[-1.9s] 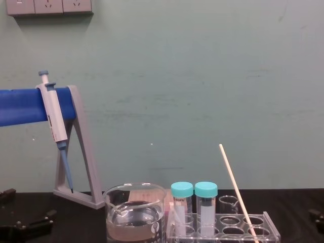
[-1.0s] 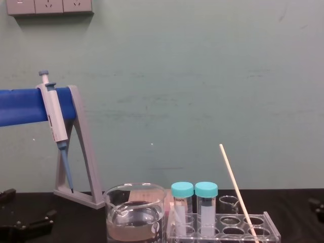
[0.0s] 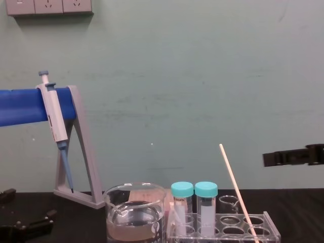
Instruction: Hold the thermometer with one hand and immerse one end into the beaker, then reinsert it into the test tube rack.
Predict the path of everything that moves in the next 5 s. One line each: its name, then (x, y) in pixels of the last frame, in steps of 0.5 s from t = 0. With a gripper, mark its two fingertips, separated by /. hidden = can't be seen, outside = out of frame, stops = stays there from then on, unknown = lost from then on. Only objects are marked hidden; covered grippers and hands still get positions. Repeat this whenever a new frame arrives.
thin white thermometer stick: (242, 202) (242, 202) (242, 202) (242, 202) (242, 202) (242, 202) (244, 202) (245, 200) (243, 181) (237, 141) (231, 102)
right gripper: (265, 160)/(291, 159) (247, 166)/(271, 164) (230, 171)/(251, 169) (218, 176)/(238, 173) (215, 172)/(234, 170) (217, 174)/(232, 171) (222, 172)/(230, 170) (226, 168)/(230, 167) (226, 147)/(231, 147) (224, 106)/(229, 106) (222, 64)/(227, 65)

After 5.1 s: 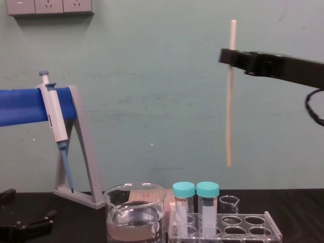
thin white thermometer stick: (230, 94) (175, 89) (137, 114) (130, 147) (129, 166) (131, 175) stops
right gripper: (222, 56)/(226, 57) (166, 50)/(171, 51) (127, 77)/(131, 77) (119, 110)/(124, 109) (118, 129)/(123, 128) (120, 139)/(125, 137) stops

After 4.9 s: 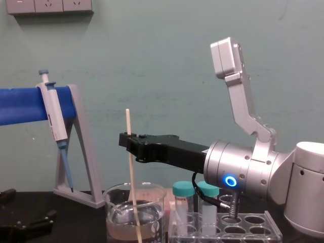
thin white thermometer stick: (132, 176) (132, 176) (132, 176) (132, 176) (132, 176) (132, 176) (132, 176) (132, 176) (132, 176) (135, 156) (138, 136)
right gripper: (120, 140)/(125, 139) (120, 140)/(125, 139) (120, 140)/(125, 139) (120, 140)/(125, 139) (120, 140)/(125, 139) (120, 140)/(125, 139) (120, 140)/(125, 139) (120, 140)/(125, 139) (120, 140)/(125, 139) (124, 120)/(129, 119) (127, 100)/(132, 99)

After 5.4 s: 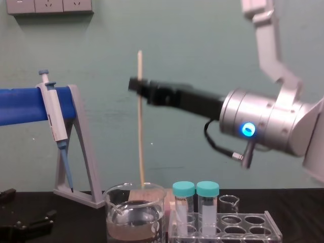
thin white thermometer stick: (140, 120) (208, 83) (251, 93) (259, 128) (254, 149) (250, 163) (250, 177) (249, 189) (250, 195) (251, 201) (251, 202)
right gripper: (130, 84)/(135, 84) (201, 48)/(206, 48) (244, 58)/(248, 58) (249, 92)/(254, 91) (244, 112)/(249, 112) (241, 127)/(246, 126) (240, 141)/(245, 140) (239, 153)/(245, 152) (235, 154)/(250, 153) (231, 156)/(255, 154) (247, 162)/(277, 158)

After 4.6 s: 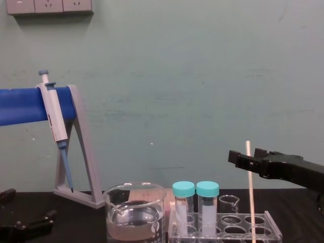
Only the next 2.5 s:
right gripper: (230, 156)/(256, 154) (251, 163)/(283, 159) (271, 170)/(310, 164) (277, 193)/(318, 186) (277, 200)/(318, 193) (277, 199)/(318, 192)

